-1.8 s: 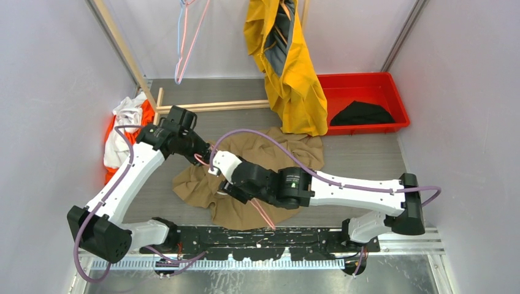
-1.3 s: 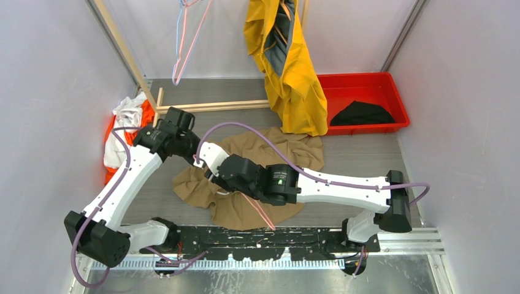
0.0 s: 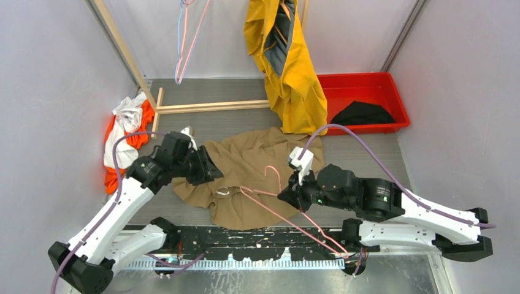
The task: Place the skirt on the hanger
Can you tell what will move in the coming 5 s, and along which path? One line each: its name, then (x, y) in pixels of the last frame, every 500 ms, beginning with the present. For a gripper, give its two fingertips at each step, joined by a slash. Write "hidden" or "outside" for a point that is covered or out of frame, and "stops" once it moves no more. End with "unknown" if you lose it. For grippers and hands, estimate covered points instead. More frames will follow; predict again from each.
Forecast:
pink wire hanger: (289, 214) (287, 214) (285, 214) (284, 214) (282, 214) (280, 214) (278, 214) (276, 214) (274, 214) stops
robot's left gripper: (214, 178)/(222, 174) (229, 188)/(232, 188) (225, 181)/(227, 181) (225, 190)/(227, 190) (225, 195)/(227, 195) (217, 189)/(219, 189) (216, 192)/(218, 192) (215, 192)/(218, 192) (220, 194)/(224, 194) (221, 196)/(226, 196) (226, 191)/(233, 192)
robot's right gripper: (278, 195)/(279, 195) (279, 207)/(279, 207) (272, 201)/(273, 201) (266, 187)/(267, 187) (263, 182)/(263, 182) (265, 188)/(265, 188) (266, 192)/(267, 191) (268, 196)/(268, 196) stops

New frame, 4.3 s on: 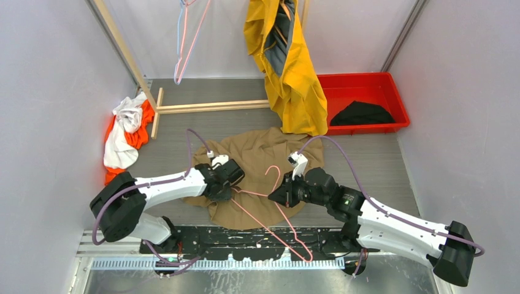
pink wire hanger: (273, 214) (272, 213) (270, 213) (269, 213) (268, 213) (267, 212) (265, 212) (264, 212) stops
robot's left gripper: (220, 198)/(224, 197) (223, 192)/(230, 192) (228, 193)/(234, 194) (226, 194)/(231, 195) (225, 195)/(229, 196) (223, 195)/(228, 196) (225, 195)/(226, 195) (225, 181)/(226, 181) (225, 181)/(226, 181) (219, 177)/(220, 177) (211, 178)/(212, 178)

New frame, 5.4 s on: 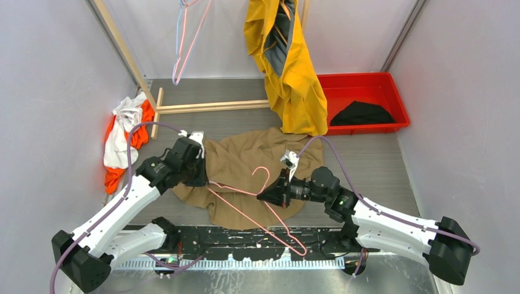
pink wire hanger: (259, 211) (259, 209) (260, 208) (260, 206) (260, 204) (261, 202) (261, 201) (261, 199) (262, 197) stops
robot's left gripper: (207, 181)/(208, 181) (205, 180)/(207, 180) (204, 169)/(205, 169) (203, 160)/(205, 160) (205, 153)/(206, 153) (204, 186)/(207, 185) (213, 199)/(214, 198) (201, 199)/(202, 199) (195, 199)/(196, 198) (213, 177)/(214, 177) (215, 181)/(219, 180)
robot's right gripper: (257, 196)/(257, 196) (251, 186)/(251, 186) (248, 182)/(248, 182) (249, 193)/(249, 193) (238, 193)/(239, 193) (252, 206)/(252, 206) (256, 204)/(256, 203) (261, 179)/(261, 179) (268, 173)/(269, 172) (261, 176)/(261, 176) (258, 174)/(258, 174)

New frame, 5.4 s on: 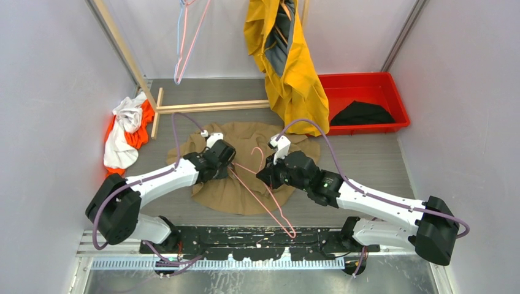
robot's left gripper: (218, 172)/(222, 172) (211, 171)/(214, 171) (212, 174)/(215, 174) (210, 174)/(213, 174) (212, 175)/(212, 175) (214, 158)/(214, 158) (215, 165)/(217, 165) (213, 175)/(219, 175) (212, 177)/(216, 178) (210, 173)/(214, 173) (211, 174)/(214, 174)
robot's right gripper: (258, 174)/(258, 174) (258, 175)/(258, 174) (257, 175)/(257, 174) (257, 174)/(257, 174) (257, 174)/(257, 174) (255, 178)/(256, 178) (258, 185)/(258, 185) (254, 173)/(255, 173) stops

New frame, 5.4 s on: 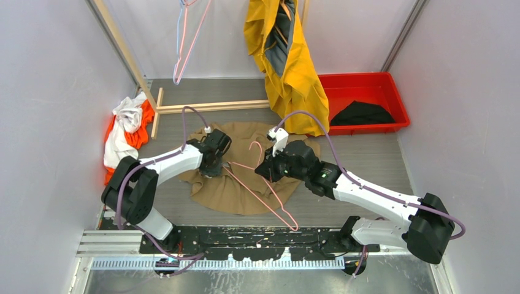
pink wire hanger: (262, 186) (261, 186) (261, 187) (259, 190) (256, 195) stops
robot's left gripper: (209, 174)/(213, 174) (211, 175)/(213, 175) (207, 173)/(208, 173) (207, 167)/(208, 167) (206, 165)/(207, 165) (211, 174)/(215, 175) (207, 177)/(212, 177) (208, 176)/(212, 176) (209, 176)/(213, 176) (212, 176)/(213, 176) (206, 167)/(207, 167)
robot's right gripper: (257, 169)/(257, 169) (257, 169)/(257, 169) (256, 170)/(257, 170) (254, 178)/(254, 178) (254, 179)/(255, 179) stops

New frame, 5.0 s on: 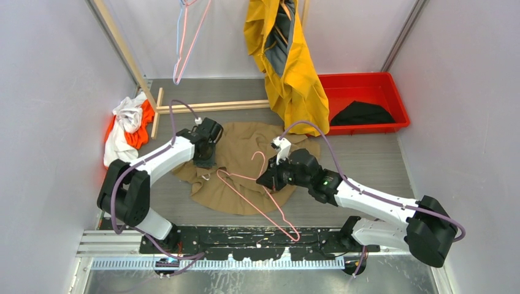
pink wire hanger: (259, 197) (256, 198) (260, 201) (264, 201) (269, 202) (267, 202) (264, 201) (257, 198) (249, 196) (246, 197) (245, 198)
robot's left gripper: (206, 167)/(207, 167) (207, 167)/(208, 167) (207, 176)/(216, 177) (206, 177)/(213, 177) (208, 176)/(213, 177) (210, 177)/(211, 177) (206, 174)/(206, 174) (205, 173)/(206, 173) (204, 170)/(204, 170) stops
robot's right gripper: (258, 180)/(258, 180) (253, 183)/(253, 183) (261, 184)/(261, 184) (267, 185)/(268, 185) (267, 185)/(268, 185) (267, 184)/(267, 184) (263, 185)/(263, 185) (254, 183)/(255, 182) (249, 180)/(249, 180) (246, 180)/(246, 179) (244, 186)/(244, 185)

